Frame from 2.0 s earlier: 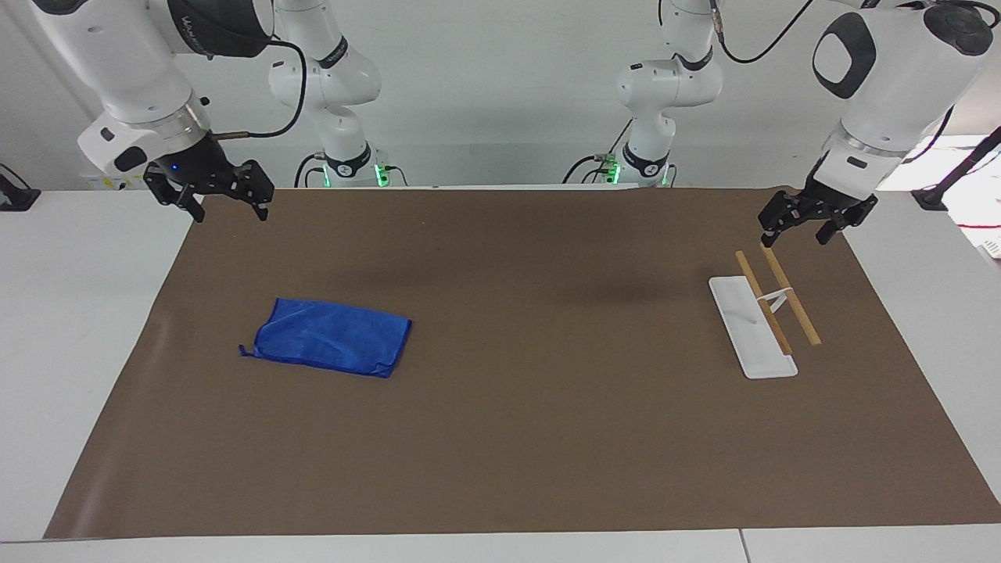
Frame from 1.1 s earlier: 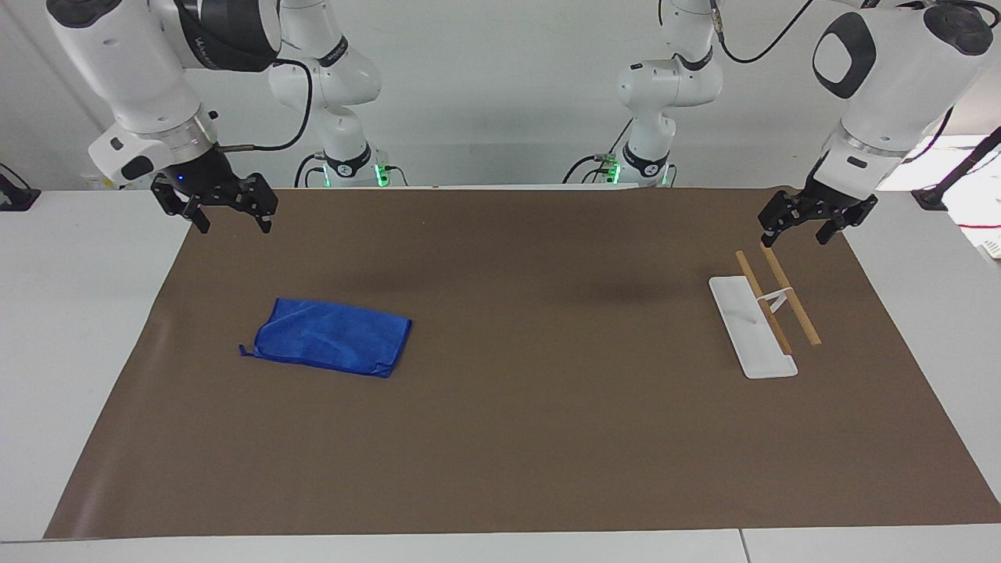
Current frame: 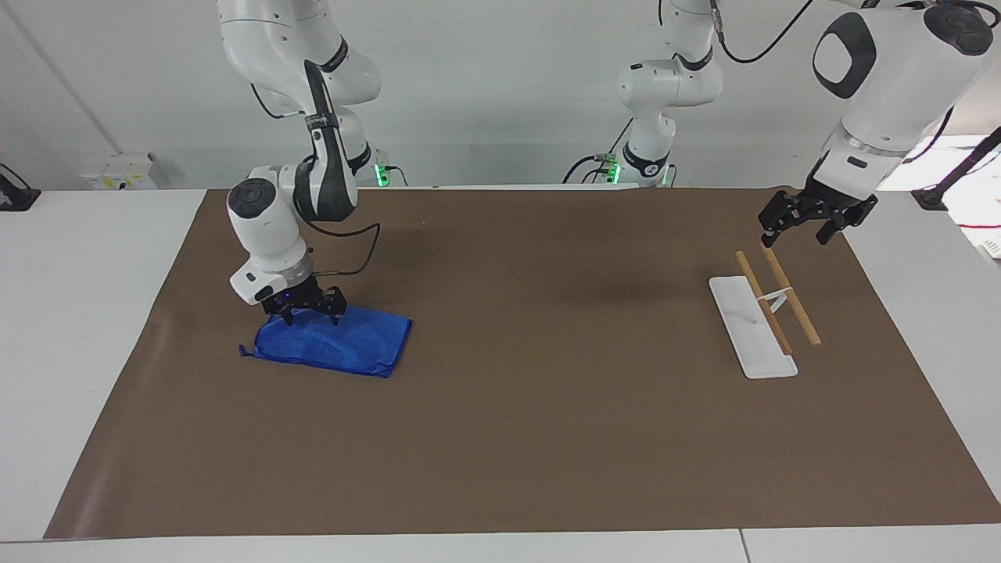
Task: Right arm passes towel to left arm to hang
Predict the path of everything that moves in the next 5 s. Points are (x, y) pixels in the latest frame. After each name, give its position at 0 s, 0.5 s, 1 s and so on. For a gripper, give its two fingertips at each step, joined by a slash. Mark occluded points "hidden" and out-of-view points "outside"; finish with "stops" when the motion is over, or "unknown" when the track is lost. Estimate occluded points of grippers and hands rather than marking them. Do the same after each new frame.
blue towel: (330, 336) (330, 339) (333, 336) (326, 332) (357, 316) (444, 319) (532, 295) (590, 277) stops
left gripper: (289, 324)/(336, 324) (299, 330)/(330, 330) (313, 327)/(319, 327) (308, 307)/(315, 307) (349, 288)/(354, 286) (437, 293)/(442, 290) (522, 275)/(527, 272) (579, 258)/(582, 255) stops
right gripper: (766, 246)/(823, 242) (766, 246)/(823, 242) (766, 246)/(823, 242) (766, 246)/(823, 242) (766, 246)/(823, 242) (765, 246)/(821, 242) (740, 247)/(795, 242) (671, 267)/(681, 252) (642, 294)/(648, 255) (629, 317)/(627, 271) (602, 316)/(603, 275)

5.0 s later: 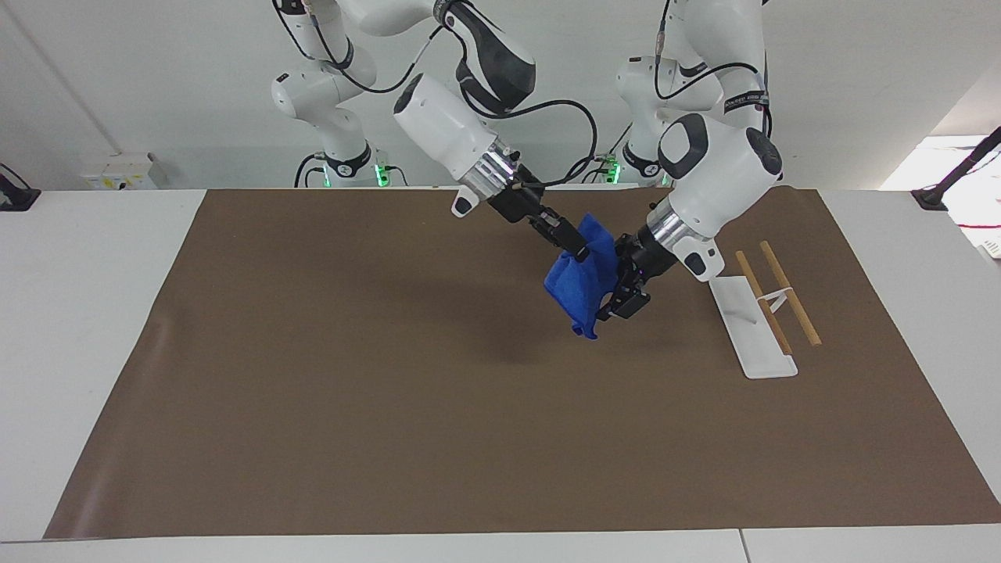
blue towel: (583, 275) (582, 277) (592, 295) (628, 310) (685, 296) (741, 291) (783, 297) (800, 304) (795, 311) (781, 320) (776, 324)
left gripper: (582, 258)/(585, 255) (580, 260)/(583, 257) (556, 272)/(570, 270) (480, 294)/(510, 296) (350, 320)/(400, 320) (265, 289)/(323, 290) (206, 236)/(267, 240) (195, 211)/(256, 217) (200, 206)/(262, 210) (205, 200)/(266, 204) (206, 199)/(268, 202)
right gripper: (601, 316)/(602, 275) (599, 302)/(598, 293) (621, 305)/(621, 299) (663, 304)/(663, 299) (708, 292)/(708, 288) (764, 289)/(764, 285) (825, 293)/(824, 289) (854, 301)/(853, 295) (860, 306)/(854, 294) (862, 307)/(852, 287) (860, 307)/(848, 278)

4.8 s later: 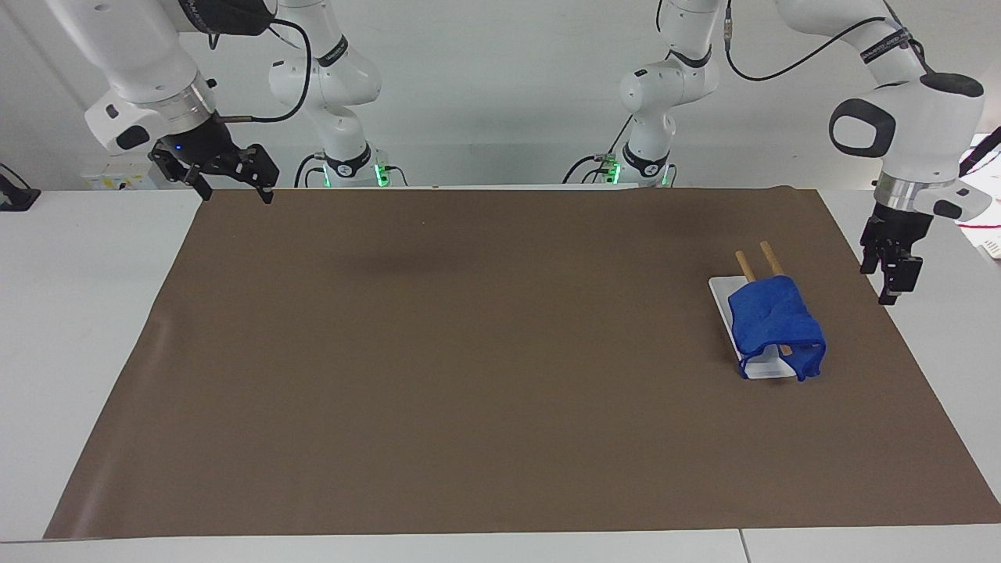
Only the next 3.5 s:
right gripper: (884, 303)/(865, 272) (819, 314)/(818, 288) (767, 300)/(792, 281) (750, 262)/(799, 253) (756, 238)/(811, 238) stops

